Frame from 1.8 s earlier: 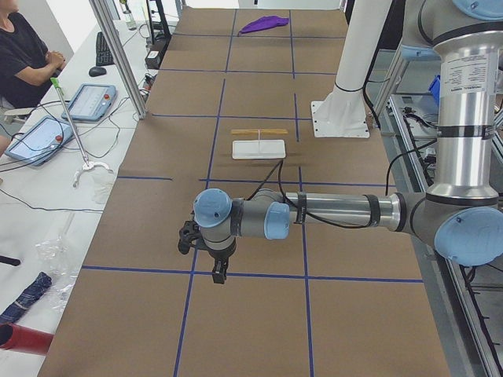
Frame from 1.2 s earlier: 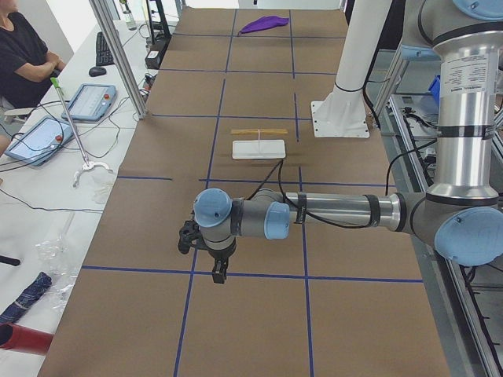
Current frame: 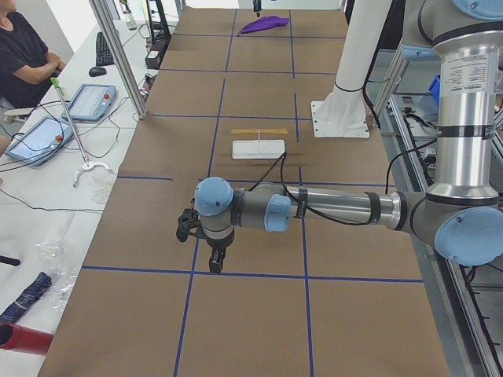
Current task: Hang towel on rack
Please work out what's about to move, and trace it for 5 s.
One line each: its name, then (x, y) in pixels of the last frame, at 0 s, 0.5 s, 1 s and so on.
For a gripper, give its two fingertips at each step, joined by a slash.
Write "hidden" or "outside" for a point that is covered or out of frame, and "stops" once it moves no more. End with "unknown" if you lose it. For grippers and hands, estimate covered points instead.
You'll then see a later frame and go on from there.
purple towel: (264, 24) (264, 24) (264, 24) (264, 24) (264, 23) (264, 23) (263, 23) (254, 21) (243, 17) (233, 12) (231, 20)
robot's left gripper: (219, 267)/(226, 240) (218, 263)/(225, 236) (217, 260)/(225, 233) (217, 260)/(225, 233) (217, 260)/(225, 233) (216, 259)/(224, 233) (216, 259)/(224, 233) (216, 259)/(224, 232) (215, 259)/(224, 232) (210, 254)/(219, 227) (184, 228)/(197, 204)
robot's right gripper: (259, 17)/(256, 12) (266, 20)/(261, 15) (268, 21)/(263, 16) (269, 22)/(264, 16) (269, 22)/(264, 16) (268, 23)/(264, 19) (266, 22)/(265, 21) (260, 18)/(260, 17) (249, 5)/(249, 4) outside (231, 9)/(231, 8)

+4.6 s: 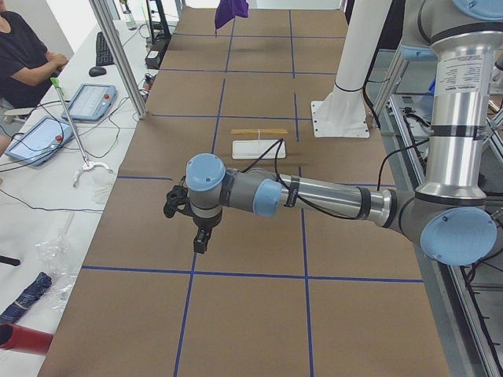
purple towel: (230, 11) (231, 24) (233, 36) (235, 46) (242, 50) (248, 51) (253, 50) (257, 50) (259, 50) (260, 50) (258, 55)
robot's left gripper: (203, 248)/(213, 222) (183, 220)/(195, 196) (191, 186)/(199, 162) (199, 145)/(203, 122) (217, 111)/(212, 89) (232, 92)/(222, 73) (244, 79)/(231, 62) (248, 70)/(234, 54) (248, 68)/(235, 52) (244, 62)/(241, 58) (243, 61)/(242, 60)
robot's right gripper: outside (232, 14)/(231, 13) (234, 28)/(234, 28) (235, 37)/(234, 37) (243, 37)/(242, 38) (251, 37)/(250, 38) (254, 36)/(253, 37) (256, 37)/(256, 38) stops

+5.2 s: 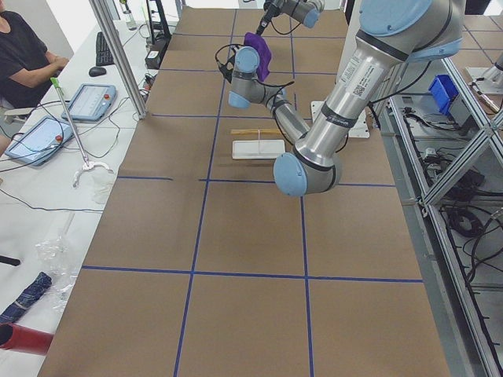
purple towel: (258, 57) (258, 70) (258, 81) (256, 79) (253, 79) (250, 92) (247, 107) (252, 119) (252, 127) (251, 135) (253, 138)
robot's left gripper: (243, 60)/(243, 60) (243, 60)/(242, 59) (241, 55)/(240, 54) (239, 43)/(239, 42) (243, 48)/(242, 48) (240, 60)/(239, 59) (238, 80)/(238, 79) (246, 97)/(246, 97) (250, 113)/(250, 112) (250, 134)/(250, 133) (250, 148)/(250, 148)
robot's right gripper: (259, 34)/(257, 39) (266, 28)/(259, 39) (263, 11)/(257, 19) outside/(238, 3) (227, 0)/(229, 1) (229, 4)/outside (238, 6)/outside (243, 6)/outside stops

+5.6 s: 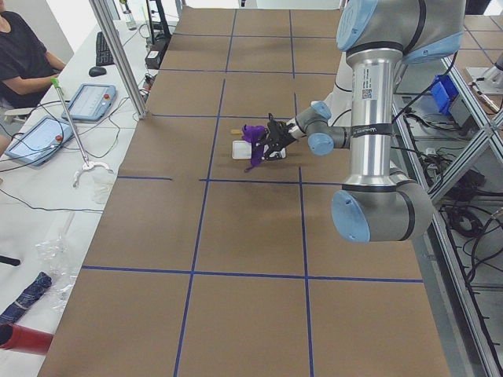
robot's left gripper: (256, 159)/(253, 152) (267, 163)/(260, 146) (261, 159)/(256, 141) (248, 161)/(248, 144) (233, 174)/(238, 157) (213, 204)/(223, 185) (200, 254)/(213, 232) (208, 270)/(219, 244) (220, 277)/(228, 249) stops
robot's right gripper: (244, 7)/outside (243, 7)/outside (246, 7)/(245, 0) (248, 10)/(248, 3) (250, 10)/(250, 4) (252, 6)/(252, 2) stops

